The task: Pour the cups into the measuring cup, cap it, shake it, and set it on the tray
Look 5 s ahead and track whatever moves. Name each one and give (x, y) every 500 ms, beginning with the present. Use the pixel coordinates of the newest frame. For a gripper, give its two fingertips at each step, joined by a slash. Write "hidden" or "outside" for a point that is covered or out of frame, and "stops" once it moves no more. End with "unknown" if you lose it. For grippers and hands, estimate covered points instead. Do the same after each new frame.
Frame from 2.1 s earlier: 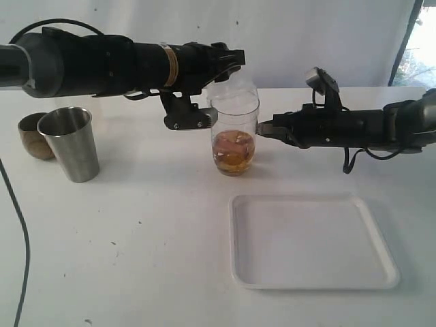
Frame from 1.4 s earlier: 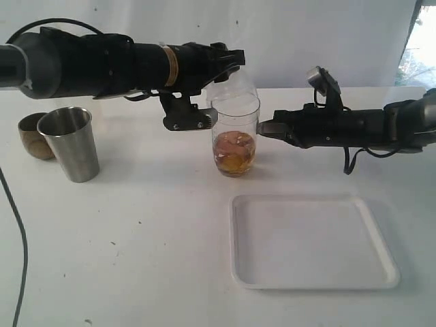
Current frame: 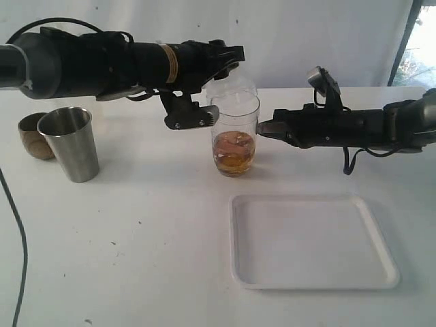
clear domed shaker lid: (231, 87) (200, 66) (148, 88) (150, 140) (151, 191) (149, 196) (143, 210) stops
translucent plastic tub: (72, 99) (72, 99) (72, 99) (72, 99) (72, 99) (72, 99) (72, 99) (72, 99) (72, 99) (71, 91) (52, 56)
robot's left gripper: (238, 60)/(214, 66) (207, 35)/(184, 45) (154, 67)/(126, 76) (134, 168)/(104, 173) (144, 159)/(115, 167) (144, 153)/(99, 171) (126, 142)/(115, 172) (98, 97)/(122, 118) (28, 60)/(54, 61) (56, 85)/(62, 86) (27, 23)/(32, 23)
robot's right gripper: (258, 130)/(258, 130) (258, 130)/(258, 130) (258, 130)/(258, 130) (258, 130)/(258, 130) (257, 129)/(257, 129) (256, 130)/(256, 130) (255, 131)/(255, 131) (253, 134)/(253, 134) (255, 136)/(255, 136) (255, 139)/(255, 139) (255, 141)/(255, 141)

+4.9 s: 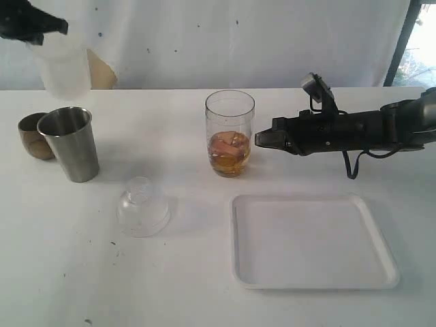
clear domed shaker lid: (143, 210) (143, 210) (143, 210) (143, 210) (143, 210) (143, 210) (143, 210) (138, 208) (138, 180) (162, 73) (207, 80)
translucent plastic tub: (62, 65) (14, 20) (29, 172) (33, 187) (35, 197) stops
robot's left gripper: (39, 38)/(44, 39) outside outside outside/(26, 171) outside/(18, 112) (43, 98)/(77, 126) (117, 165)/(134, 197) (134, 180)/(148, 207) (128, 150)/(137, 168) (151, 44)/(163, 63) (197, 58)/(208, 78)
robot's right gripper: (255, 141)/(255, 141) (255, 142)/(255, 142) (254, 145)/(254, 145) (254, 145)/(254, 145) (254, 146)/(254, 146) (254, 146)/(254, 146) (254, 147)/(254, 147) (254, 147)/(254, 147) (254, 151)/(254, 151) (266, 137)/(266, 137) (269, 104)/(269, 104)

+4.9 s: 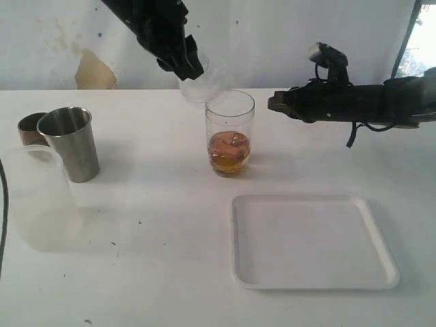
clear measuring shaker cup with amber drink: (230, 133) (230, 133) (225, 133) (221, 133) (217, 133) stops
clear domed shaker lid: (204, 78) (216, 84) (221, 89) (219, 94) (216, 95) (217, 94) stops
robot's left gripper: (191, 55)/(201, 74) (200, 61)/(210, 81) (208, 69)/(218, 88) (211, 74)/(221, 92) (211, 73)/(222, 91) (212, 72)/(223, 91) (207, 70)/(221, 98) (219, 46)/(220, 47) (223, 72)/(223, 72) (224, 68)/(224, 68) (219, 67)/(219, 67)
robot's right gripper: (269, 104)/(269, 104) (255, 113)/(255, 113) (246, 119)/(246, 119) (242, 127)/(242, 127) (237, 136)/(237, 136) (236, 138)/(236, 138) (235, 141)/(235, 141) (235, 141)/(235, 141) (235, 141)/(235, 141) (236, 144)/(236, 144) (235, 147)/(235, 147)

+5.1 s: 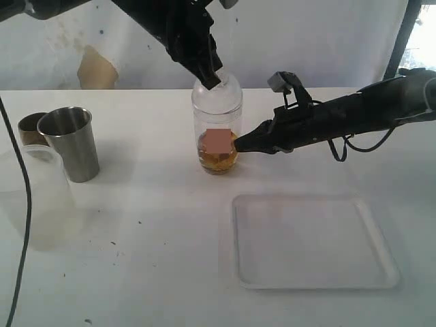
robot's left gripper: (218, 66)/(218, 66) (226, 70)/(226, 70) (228, 71)/(228, 71) (228, 71)/(228, 71) (225, 74)/(225, 74) (222, 76)/(222, 76) (218, 65)/(218, 65) (213, 71)/(213, 71) (213, 46)/(213, 46) (219, 60)/(219, 60) (218, 66)/(218, 66)
robot's right gripper: (235, 147)/(235, 147) (234, 147)/(234, 147) (239, 155)/(239, 155) (274, 115)/(274, 115) (240, 125)/(240, 125) (230, 153)/(230, 153) (230, 156)/(230, 156) (231, 161)/(231, 160) (232, 161)/(232, 161) (232, 164)/(232, 164) (233, 165)/(233, 165)

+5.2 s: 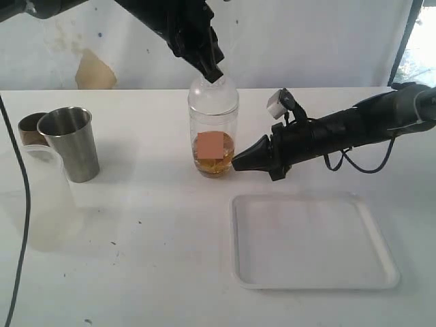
clear measuring shaker cup with amber drink: (213, 134) (213, 135) (211, 134) (203, 136) (199, 136) stops
clear domed shaker lid: (213, 94) (212, 95) (210, 97) (202, 96) stops
robot's left gripper: (220, 64)/(220, 64) (219, 67)/(219, 67) (218, 65)/(218, 65) (211, 63)/(212, 63) (214, 67)/(214, 67) (214, 70)/(214, 70) (203, 81)/(203, 81) (188, 25)/(188, 25) outside outside outside
robot's right gripper: (233, 165)/(233, 165) (253, 138)/(253, 138) (243, 122)/(243, 122) (229, 143)/(229, 143) (223, 147)/(223, 147) (223, 150)/(223, 150) (224, 156)/(224, 156) (235, 148)/(238, 145) (249, 128)/(258, 118) (253, 127)/(273, 107) (225, 151)/(252, 125)

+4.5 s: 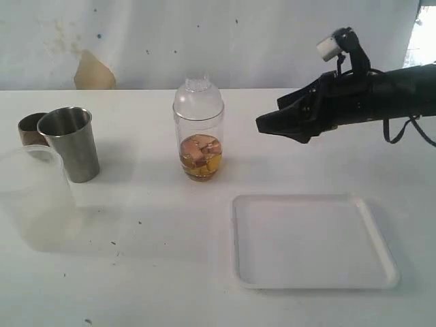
clear measuring shaker cup with amber drink: (199, 137) (199, 137) (199, 137) (198, 136) (194, 136) (186, 137) (175, 134) (177, 110) (175, 101) (170, 108) (159, 114)
clear domed shaker lid: (198, 97) (198, 97) (198, 97) (197, 96) (193, 97) (184, 98) (172, 94) (181, 59) (178, 45) (166, 52) (148, 62)
robot's right gripper: (255, 125)/(274, 107) (224, 153)/(250, 126) (214, 155)/(243, 130) (191, 155)/(220, 130) (173, 159)/(201, 132) (161, 162)/(190, 133) (147, 155)/(176, 124) (144, 152)/(170, 127) (147, 109)/(176, 88) (143, 135)/(177, 105) (130, 119)/(164, 94)

